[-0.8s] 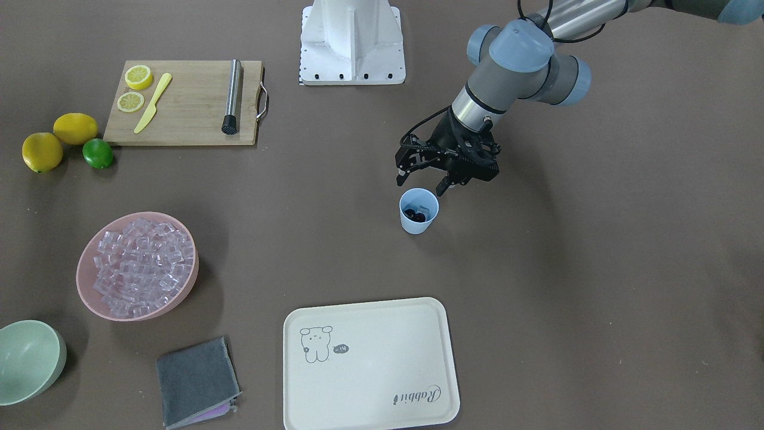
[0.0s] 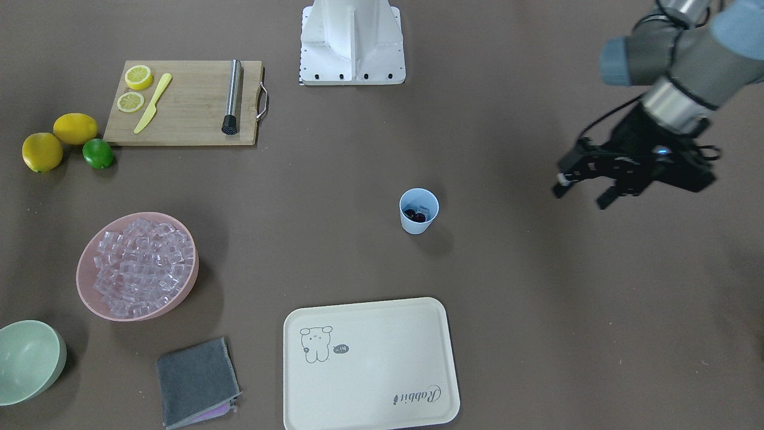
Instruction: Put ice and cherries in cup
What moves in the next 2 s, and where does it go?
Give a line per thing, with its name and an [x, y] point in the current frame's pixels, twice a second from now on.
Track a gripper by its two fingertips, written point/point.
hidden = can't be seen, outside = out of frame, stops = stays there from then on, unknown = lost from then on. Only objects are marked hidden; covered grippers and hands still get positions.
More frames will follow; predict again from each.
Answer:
robot's left gripper: [681, 207]/[639, 195] outside/[760, 187] outside outside outside

